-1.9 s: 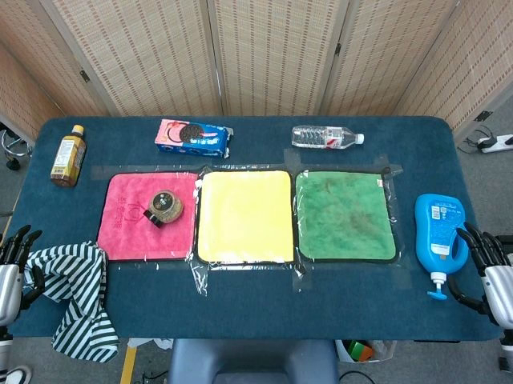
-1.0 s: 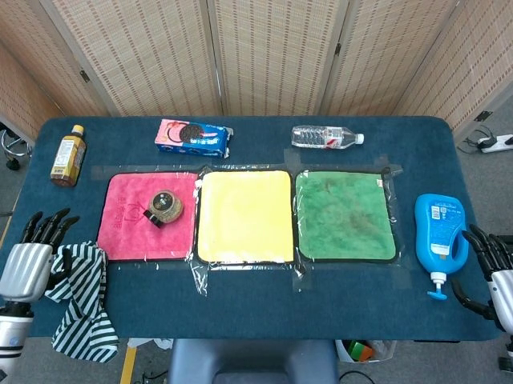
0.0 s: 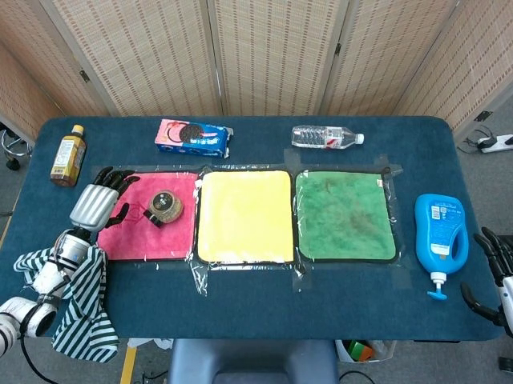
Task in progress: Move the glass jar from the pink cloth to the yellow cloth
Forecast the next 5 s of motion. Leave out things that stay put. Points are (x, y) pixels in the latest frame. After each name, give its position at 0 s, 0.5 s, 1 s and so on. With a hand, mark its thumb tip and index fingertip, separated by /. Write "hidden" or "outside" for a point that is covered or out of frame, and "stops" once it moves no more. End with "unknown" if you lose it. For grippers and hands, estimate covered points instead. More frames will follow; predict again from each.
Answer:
glass jar with black lid: (164, 208) (164, 208) (165, 208) (173, 205) (188, 200) (190, 200) (188, 200) (193, 199) (209, 199) (220, 198) (220, 198)
left robot hand: (127, 204)/(139, 178) (129, 210)/(142, 176) (139, 216)/(155, 183) (156, 215)/(174, 184) (179, 216)/(198, 186) (187, 214)/(205, 184) (176, 206)/(193, 174) (176, 200)/(193, 167) (197, 205)/(217, 175) (210, 208)/(231, 178) (201, 204)/(220, 171)
right robot hand: (463, 283)/(474, 234) (463, 283)/(474, 234) (463, 282)/(473, 234) (464, 283)/(475, 234) (466, 283)/(477, 234) (467, 283)/(479, 234) (469, 285)/(481, 235) (474, 287)/(487, 237) (476, 288)/(489, 238) (474, 287)/(487, 238) (471, 287)/(483, 237)

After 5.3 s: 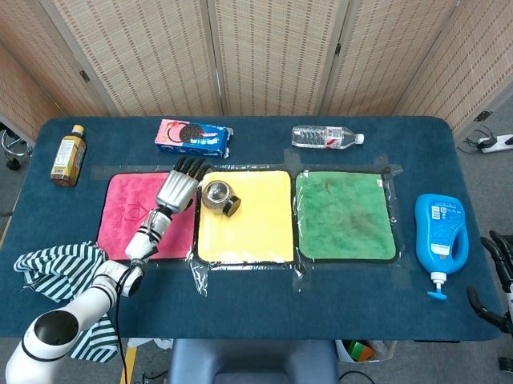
glass jar with black lid: (219, 198) (228, 198) (234, 198) (233, 198) (233, 198) (233, 198) (233, 198) (233, 198) (233, 198) (233, 199) (237, 206)
left robot hand: (192, 200)/(209, 166) (210, 202)/(228, 168) (208, 201)/(224, 165) (164, 193)/(170, 153) (108, 195)/(105, 150) (83, 207)/(76, 160) (74, 213)/(66, 165) (69, 218)/(60, 170) (64, 222)/(54, 174) (61, 226)/(51, 178) (62, 226)/(52, 179)
right robot hand: (470, 287)/(481, 238) (474, 289)/(487, 238) (470, 287)/(479, 237) (447, 279)/(448, 230) (413, 270)/(403, 224) (350, 249)/(325, 212) (278, 227)/(249, 200) (252, 220)/(225, 195) (239, 216)/(213, 192) (234, 215)/(210, 191) (238, 223)/(212, 200)

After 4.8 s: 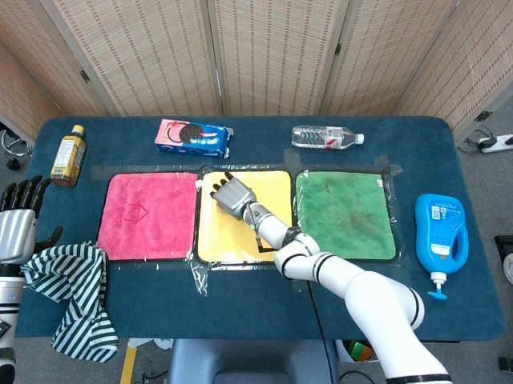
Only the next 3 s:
glass jar with black lid: (234, 200) (240, 212) stops
left robot hand: (60, 226)/(50, 179) (65, 226)/(55, 179) (66, 225)/(57, 178) (64, 227)/(53, 179) (65, 232)/(56, 185) (59, 248)/(49, 201) (53, 260)/(40, 214)
right robot hand: (236, 218)/(211, 194) (243, 227)/(215, 204) (257, 217)/(231, 192) (291, 205)/(272, 181) (378, 225)/(362, 188) (442, 259)/(436, 218) (463, 282)/(463, 240)

